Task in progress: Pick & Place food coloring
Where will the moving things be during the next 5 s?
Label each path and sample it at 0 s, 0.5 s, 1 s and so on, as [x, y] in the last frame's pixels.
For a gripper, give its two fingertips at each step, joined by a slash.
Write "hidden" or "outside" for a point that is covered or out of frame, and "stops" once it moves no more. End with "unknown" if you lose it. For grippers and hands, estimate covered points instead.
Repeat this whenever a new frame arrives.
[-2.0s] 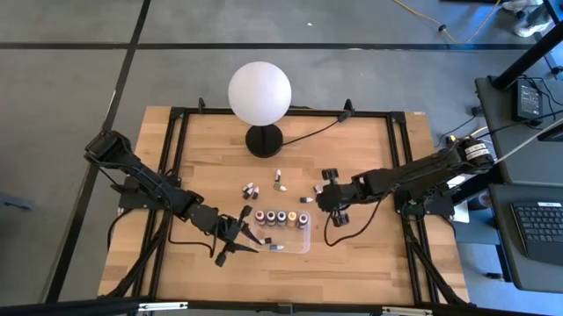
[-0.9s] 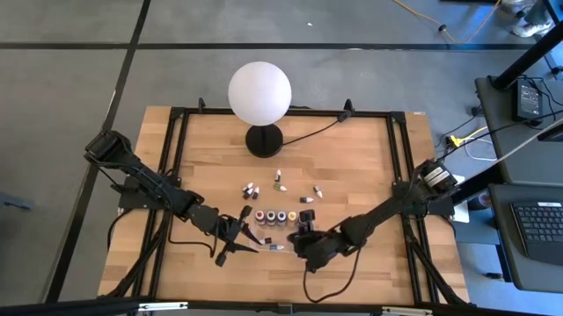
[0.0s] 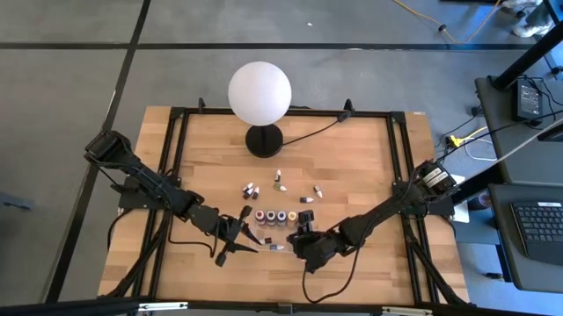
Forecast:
dark red food coloring bottle: [247, 187] [247, 187] [247, 187] [247, 187] [247, 187] hidden hidden hidden hidden hidden [255, 197]
robot's left gripper: [261, 245]/[258, 252] [261, 245]/[258, 252] [260, 247]/[257, 254] [261, 237]/[259, 243] [244, 193]/[246, 199] [242, 183]/[245, 188] [245, 186]/[248, 190] [245, 186]/[247, 190] [246, 188]/[247, 191] [238, 184]/[240, 187] [253, 196]/[253, 199]
robot's right gripper: [291, 243]/[291, 236] [293, 251]/[291, 242] [332, 245]/[330, 236] [333, 210]/[334, 202] [330, 205]/[332, 197] stops

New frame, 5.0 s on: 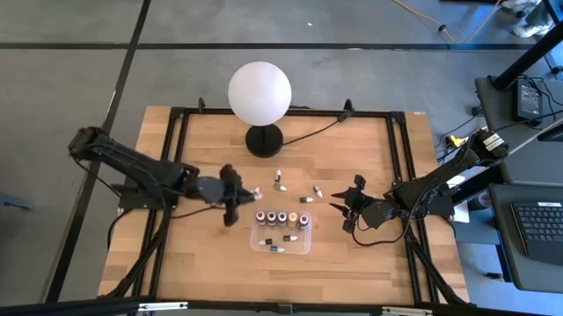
dark red food coloring bottle: [255, 197] [270, 243] [273, 246] [273, 245] [274, 241] [268, 238] [259, 233] stops
pink food coloring bottle: [318, 190] [318, 190] [318, 190] [318, 190] [318, 190] [318, 190] [318, 190] [318, 191] [318, 190] [317, 188] [304, 221]
robot's left gripper: [253, 196]/[253, 199] [269, 240]/[268, 245] [271, 242]/[270, 247] [271, 241]/[270, 247] [271, 240]/[271, 246] [272, 229]/[272, 236] [254, 208]/[254, 214] stops
robot's right gripper: [329, 203]/[331, 196] [329, 203]/[331, 196] [329, 203]/[331, 196] [329, 203]/[332, 196] [329, 201]/[332, 194] [325, 194]/[330, 186] [318, 193]/[325, 182] [315, 194]/[322, 184] [317, 192]/[320, 187] [315, 190]/[317, 186] [303, 221]/[303, 216]

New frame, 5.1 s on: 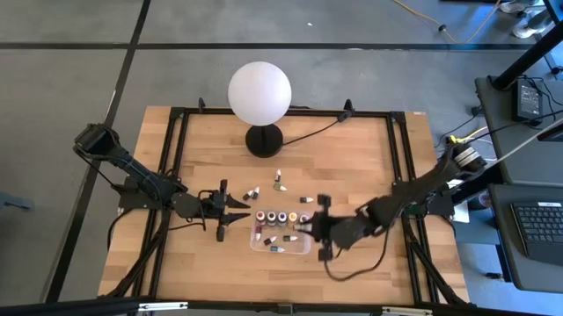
pink food coloring bottle: [301, 227] [296, 241] [296, 241] [297, 243] [299, 247] stops
robot's left gripper: [251, 208]/[251, 214] [251, 208]/[251, 215] [251, 209]/[251, 215] [251, 209]/[251, 215] [251, 212]/[250, 218] [247, 195]/[248, 200] [246, 189]/[248, 193] [249, 193]/[251, 198] stops
robot's right gripper: [299, 230]/[299, 225] [298, 244]/[298, 239] [298, 244]/[298, 239] [298, 245]/[298, 238] [315, 243]/[315, 234] [328, 224]/[329, 216] [326, 219]/[327, 211] stops

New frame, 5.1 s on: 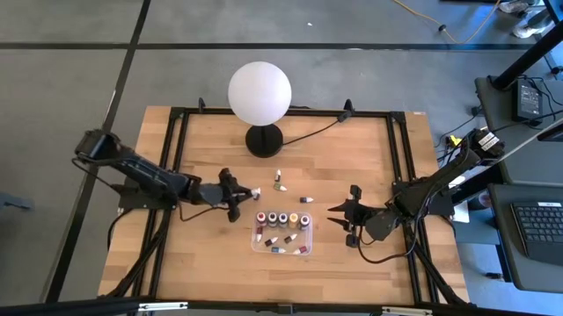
dark brown food coloring bottle: [252, 192] [260, 211] [271, 236] [280, 246] [280, 245] [280, 244] stops
robot's left gripper: [251, 192]/[253, 196] [252, 197]/[251, 201] [270, 233]/[269, 238] [280, 246]/[279, 251] [279, 242]/[279, 248] [279, 243]/[279, 249] [280, 243]/[280, 249] [268, 235]/[266, 242] [253, 214]/[252, 221] stops
robot's right gripper: [327, 218]/[328, 210] [327, 218]/[328, 210] [327, 216]/[328, 208] [327, 216]/[328, 208] [327, 216]/[328, 209] [327, 216]/[328, 209] [327, 216]/[328, 208] [324, 205]/[326, 198] [318, 195]/[319, 188] [314, 198]/[317, 188] [309, 203]/[310, 193]

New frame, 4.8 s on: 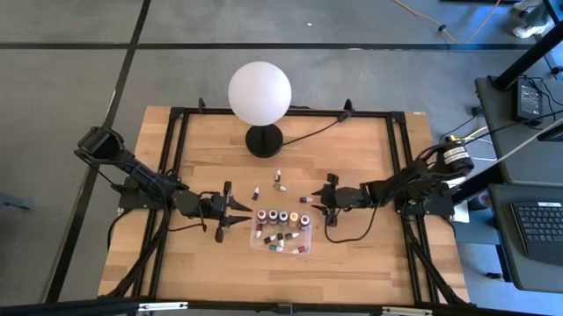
navy food coloring bottle: [306, 199] [305, 198] [306, 198] [313, 191] [308, 214] [304, 231] [302, 238] [302, 240] [300, 239] hidden hidden
robot's right gripper: [311, 205]/[312, 195] [307, 204]/[307, 195] [307, 202]/[307, 199] [317, 186]/[317, 183] [314, 201]/[314, 197] [303, 236]/[303, 232] [303, 241]/[303, 236] [305, 243]/[305, 238] [304, 241]/[303, 236] [297, 241]/[293, 238] [294, 245]/[291, 242]

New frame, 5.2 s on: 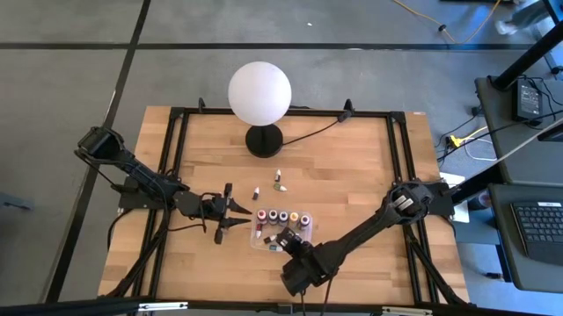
robot's left gripper: [253, 215]/[252, 221] [253, 214]/[252, 221] [253, 214]/[252, 221] [253, 214]/[252, 221] [253, 214]/[252, 221] [252, 213]/[251, 219] [245, 188]/[248, 195] [245, 179]/[251, 191] [245, 182]/[251, 193] [245, 181]/[251, 191] [248, 180]/[255, 190]
robot's right gripper: [293, 245]/[290, 242] [294, 248]/[291, 245] [293, 249]/[290, 246] [293, 248]/[289, 244] [300, 244]/[295, 236] [327, 240]/[325, 230] [332, 237]/[331, 227] [327, 225]/[327, 215] [324, 218]/[325, 208] stops

